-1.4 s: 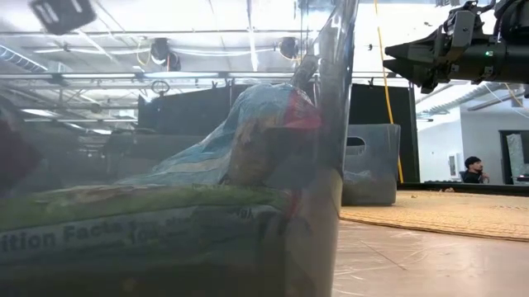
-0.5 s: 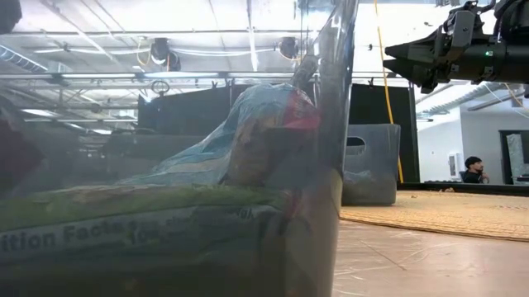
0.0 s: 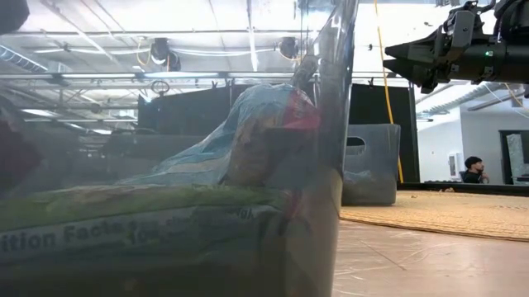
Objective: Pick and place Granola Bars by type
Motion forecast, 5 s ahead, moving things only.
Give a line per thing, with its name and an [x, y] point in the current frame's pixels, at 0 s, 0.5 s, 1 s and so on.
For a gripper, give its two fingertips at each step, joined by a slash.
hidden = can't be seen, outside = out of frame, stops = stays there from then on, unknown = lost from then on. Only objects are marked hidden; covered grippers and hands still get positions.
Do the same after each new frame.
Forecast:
robot's left gripper: outside outside outside outside outside outside outside outside [84, 53]/[84, 51] [95, 115]/[97, 111] [105, 153]/[113, 144]

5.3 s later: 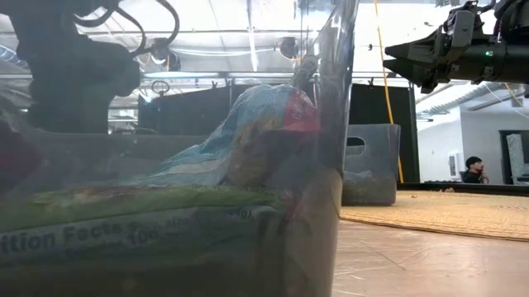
blue-wrapped granola bar: hidden hidden hidden hidden [136, 127] [114, 39] [25, 51] hidden hidden hidden hidden
robot's left gripper: [97, 163]/[106, 156] [95, 188]/[104, 183] [100, 190]/[109, 185] [99, 189]/[99, 189] [128, 135]/[128, 134] [99, 37]/[98, 36] outside outside outside outside outside

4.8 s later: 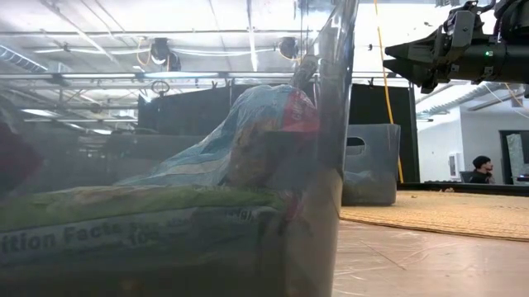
robot's left gripper: outside outside outside outside [109, 57]/[108, 49] [202, 95]/[202, 92] [166, 178]/[167, 176] [157, 179]/[162, 172] [162, 175]/[169, 165] [158, 190]/[165, 182] [143, 205]/[149, 200]

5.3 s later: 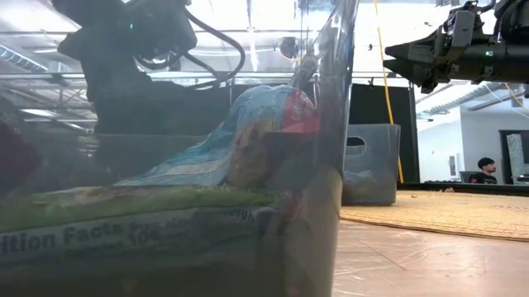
dark-wrapped granola bar: hidden hidden hidden [133, 26] [3, 7] hidden hidden hidden hidden hidden hidden
robot's left gripper: [139, 206]/[144, 203] [139, 205]/[142, 204] [167, 140]/[167, 139] [141, 3]/[141, 2] outside outside outside outside outside outside outside

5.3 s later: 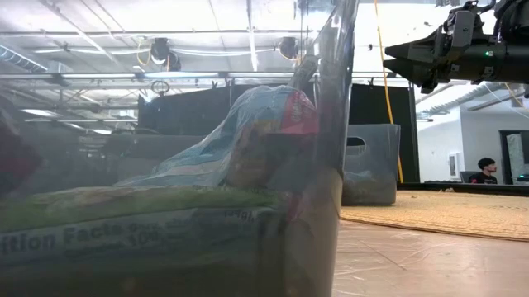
robot's left gripper: outside outside outside outside [111, 66]/[113, 56] [162, 148]/[166, 143] [146, 202]/[155, 194] [155, 190]/[166, 175] [178, 179]/[197, 161] [177, 213]/[197, 200] [173, 207]/[177, 204]

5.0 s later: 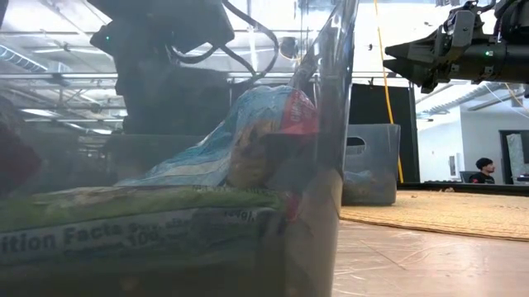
brown and grey wrapped granola bar: hidden [162, 111] [51, 51] hidden hidden hidden hidden hidden hidden hidden hidden
robot's left gripper: [173, 207]/[177, 204] [157, 116]/[157, 115] [13, 49]/[13, 49] outside outside outside outside outside outside outside outside

